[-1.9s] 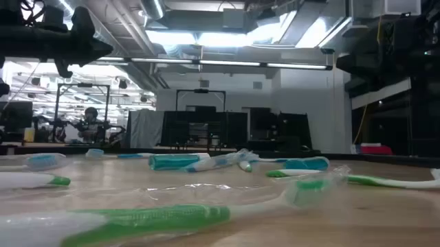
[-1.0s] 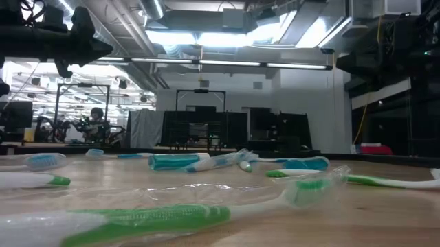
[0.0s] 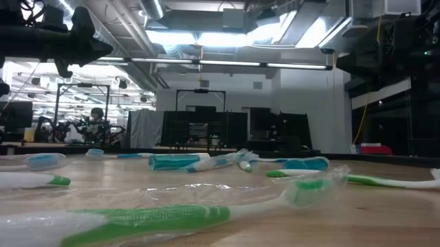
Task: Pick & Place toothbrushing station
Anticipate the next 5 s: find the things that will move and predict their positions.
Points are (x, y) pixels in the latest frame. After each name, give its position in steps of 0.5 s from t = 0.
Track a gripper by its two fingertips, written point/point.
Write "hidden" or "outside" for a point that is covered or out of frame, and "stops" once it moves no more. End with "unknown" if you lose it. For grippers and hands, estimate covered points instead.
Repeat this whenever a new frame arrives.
robot's left gripper: (112, 51)/(114, 49) (112, 51)/(114, 49) (113, 51)/(114, 49) (113, 51)/(114, 49) (119, 57)/(120, 55) (119, 56)/(117, 53) (131, 53)/(129, 50) outside outside outside outside
robot's right gripper: (337, 58)/(337, 61) (337, 58)/(337, 61) (337, 58)/(337, 61) (337, 57)/(337, 58) (338, 49)/(338, 54) (349, 33)/(345, 39) (347, 26)/(344, 33) outside (334, 11)/(334, 17) (262, 97)/(264, 101) (244, 111)/(246, 112)

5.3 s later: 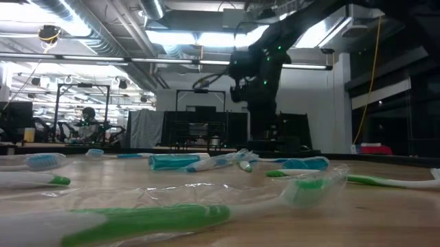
blue and white toothbrush: (279, 161) (279, 161) (279, 161) (273, 151) (238, 106) (211, 74) (214, 91) (215, 103) (213, 110) (213, 117) (212, 124)
robot's right gripper: (256, 137)/(257, 138) (250, 148)/(253, 147) (255, 159)/(257, 158) (238, 138)/(238, 138) (200, 33)/(200, 33) (205, 46)/(205, 46) (212, 69)/(212, 69) (212, 81)/(212, 81) (208, 81)/(208, 81) (208, 90)/(208, 90) (207, 94)/(207, 95)

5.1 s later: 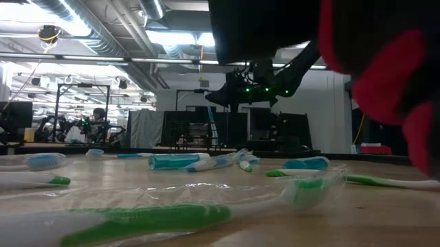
small blue mouthwash bottle: (306, 164) (306, 164) (306, 164) (306, 164) (306, 164) (303, 164) (300, 164) (298, 164) (298, 164) (299, 164) (287, 164)
robot's right gripper: (206, 94)/(207, 94) (206, 95)/(208, 99) (220, 60)/(221, 65) (295, 56)/(295, 67) (312, 88)/(322, 98) (317, 139)/(341, 150) (298, 156)/(328, 169) (287, 154)/(313, 167) (300, 158)/(330, 171) (308, 161)/(340, 174) (265, 152)/(288, 168)

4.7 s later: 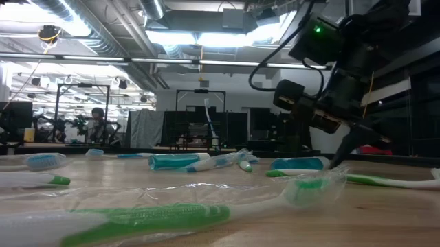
small blue mouthwash bottle: (300, 164) (278, 164) (274, 164) (275, 164) (275, 164) (269, 160) (226, 121) (201, 75) (204, 79) (198, 90) (195, 102)
robot's right gripper: (295, 156)/(325, 170) (247, 152)/(269, 168) (268, 143)/(293, 153) (262, 140)/(288, 151) (247, 157)/(271, 167) (258, 163)/(267, 166) (199, 100)/(205, 105) (201, 61)/(206, 64) (197, 68)/(201, 71) (186, 79)/(191, 81) (198, 91)/(202, 93)

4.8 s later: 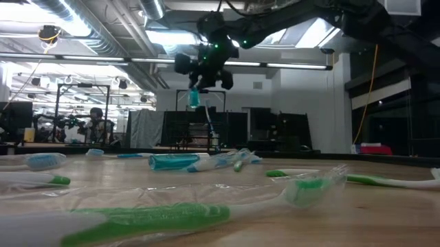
small blue mouthwash bottle: (194, 97) (196, 109) (197, 111) (197, 108) (197, 105) (199, 103) (200, 104) (199, 107) stops
robot's right gripper: (194, 86)/(198, 87) (196, 97)/(201, 99) (196, 98)/(200, 99) (197, 96)/(201, 97) (196, 91)/(200, 92) (198, 88)/(203, 90) (202, 90)/(206, 91) (201, 93)/(205, 95) (197, 95)/(201, 97) stops

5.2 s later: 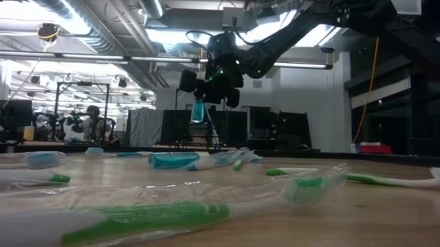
robot's right gripper: (199, 97)/(203, 98) (201, 96)/(205, 98) (200, 97)/(204, 98) (201, 98)/(206, 99) (199, 97)/(204, 99) (198, 97)/(203, 98) (199, 96)/(204, 98) (197, 96)/(203, 97) (188, 92)/(194, 93) (166, 37)/(172, 40) (266, 14)/(267, 24)

